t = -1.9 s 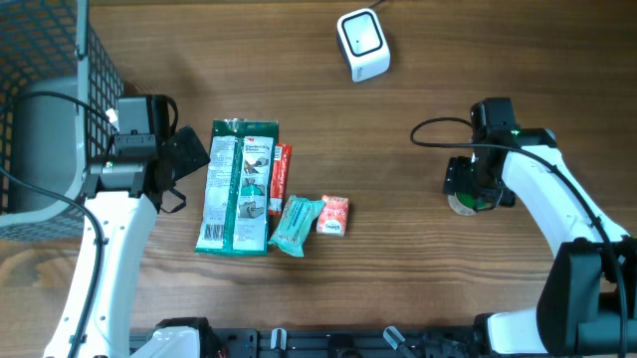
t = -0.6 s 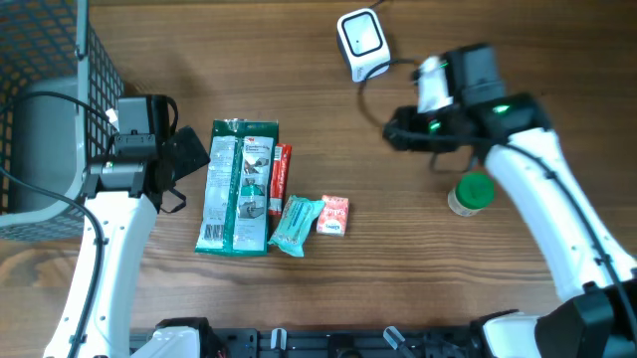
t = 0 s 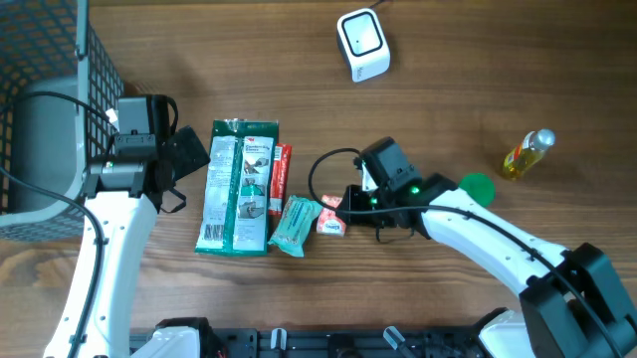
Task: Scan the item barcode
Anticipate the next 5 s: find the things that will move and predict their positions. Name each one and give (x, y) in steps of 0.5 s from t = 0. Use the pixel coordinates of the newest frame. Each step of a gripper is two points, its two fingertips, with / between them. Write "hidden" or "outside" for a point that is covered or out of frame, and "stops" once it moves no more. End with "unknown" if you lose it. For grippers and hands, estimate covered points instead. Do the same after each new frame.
small red tissue pack: (333, 216) (333, 216) (333, 216) (333, 216) (330, 215) (348, 196) (350, 196) (350, 189) (349, 181) stops
robot's right gripper: (338, 213)/(348, 215) (336, 216)/(351, 220) (336, 218)/(351, 221) (335, 215)/(349, 218) (338, 218)/(339, 218) (358, 192)/(358, 192) (359, 188)/(359, 188) (359, 178)/(359, 178) stops

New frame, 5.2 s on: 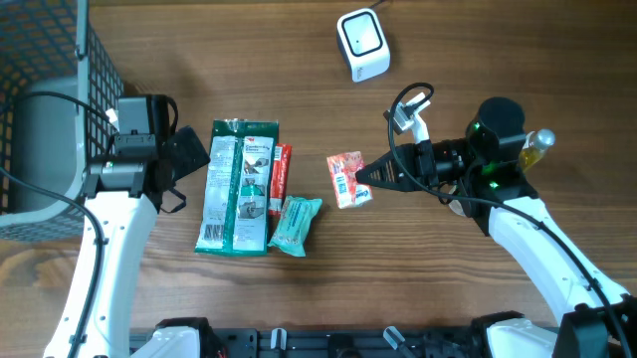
small red tissue pack: (349, 180) (351, 187) (367, 175) (393, 111) (402, 59) hidden hidden hidden hidden hidden hidden
robot's right gripper: (359, 178)/(359, 178) (356, 175)/(356, 175) (371, 195)/(372, 195) (421, 93)/(422, 93) (393, 46)/(394, 46) (377, 29)/(378, 28) (375, 29)/(376, 28) (375, 28)/(376, 27) (430, 26)/(431, 25) (442, 130)/(443, 130) (433, 173)/(434, 173)

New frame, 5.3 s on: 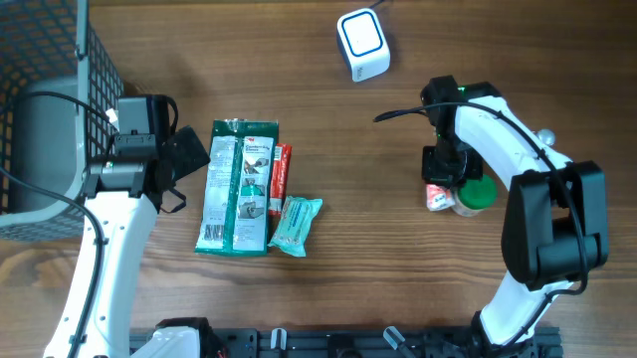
small red tissue pack: (440, 193) hidden hidden hidden hidden (462, 170) stops
robot's right gripper: (449, 189)/(450, 189) (467, 175)/(469, 175) (450, 167)/(480, 166) (323, 190)/(366, 188) (290, 180)/(333, 178) (281, 166)/(324, 164) stops

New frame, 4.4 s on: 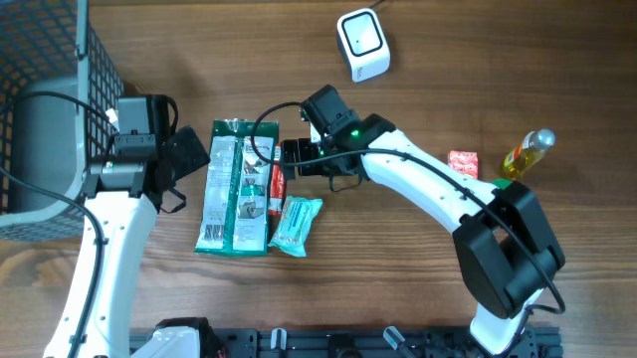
teal wipes packet: (296, 226) (296, 226) (296, 226) (296, 226) (300, 223) (320, 211) (333, 203) hidden hidden hidden hidden
robot's right gripper: (281, 166)/(324, 164) (281, 166)/(324, 164) (290, 165)/(314, 164) (309, 181)/(340, 184) (286, 221)/(308, 227) (317, 211)/(317, 211) (332, 192)/(356, 193) (317, 211)/(346, 202) (316, 200)/(332, 194) (301, 169)/(328, 162) (314, 229)/(336, 226)

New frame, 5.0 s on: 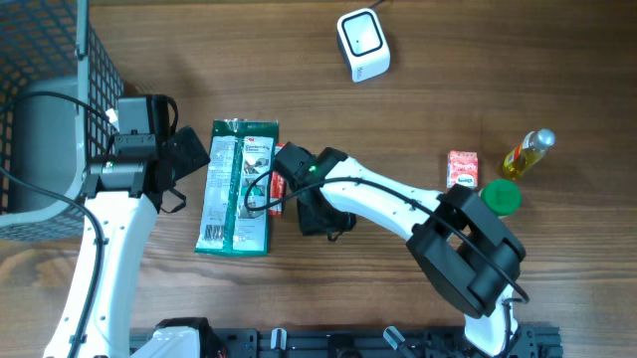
teal wipes packet: hidden hidden (334, 183) (321, 158) (298, 162) (315, 177) (335, 176) (354, 174) (358, 176) (358, 176) (323, 152)
robot's right gripper: (314, 229)/(336, 226) (307, 195)/(338, 190) (318, 190)/(344, 187) (328, 182)/(333, 182) (298, 173)/(301, 173) (306, 186)/(316, 189) (325, 182)/(333, 184) (355, 183)/(364, 186) (328, 170)/(353, 163) (354, 179)/(356, 178) (310, 153)/(312, 153)

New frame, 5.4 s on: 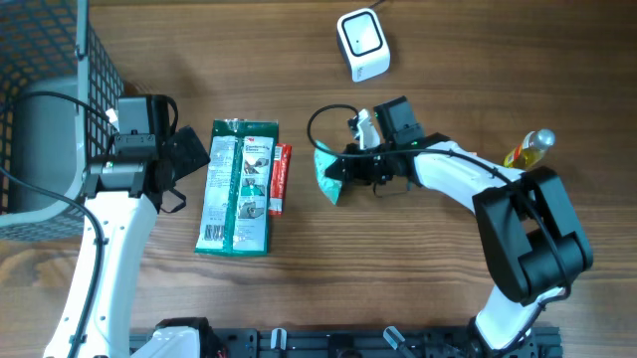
teal wipes packet: (328, 173) (346, 170) (352, 168) (352, 169) (352, 172) (351, 175) stops
robot's right gripper: (329, 174)/(331, 174) (347, 174)/(352, 176) (369, 163)/(381, 167) (353, 173)/(354, 173) (362, 198)/(376, 203) (350, 160)/(363, 162) (355, 179)/(369, 182) (349, 176)/(367, 179) (364, 178)/(368, 178) (370, 187)/(379, 189) (359, 203)/(369, 204)

